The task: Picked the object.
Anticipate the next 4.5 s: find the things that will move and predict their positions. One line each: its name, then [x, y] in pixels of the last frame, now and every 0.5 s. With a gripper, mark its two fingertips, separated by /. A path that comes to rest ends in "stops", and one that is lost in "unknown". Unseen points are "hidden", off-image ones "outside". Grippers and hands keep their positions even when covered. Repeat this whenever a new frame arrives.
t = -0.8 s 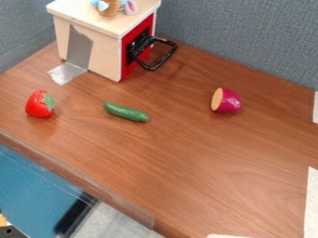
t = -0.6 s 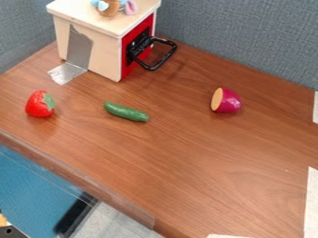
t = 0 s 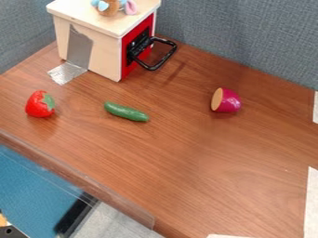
purple sweet potato half: [226, 100] [226, 100] [226, 100] [226, 100] [226, 100] [226, 101] [224, 105] [209, 102] [180, 129] [151, 156]
black robot gripper: outside outside [220, 41]/[236, 58] [223, 55]/[237, 72] [218, 77]/[231, 95] [220, 88]/[231, 105] [219, 98]/[229, 114] [202, 95]/[217, 112] [173, 122]/[187, 140] [144, 149]/[157, 169]

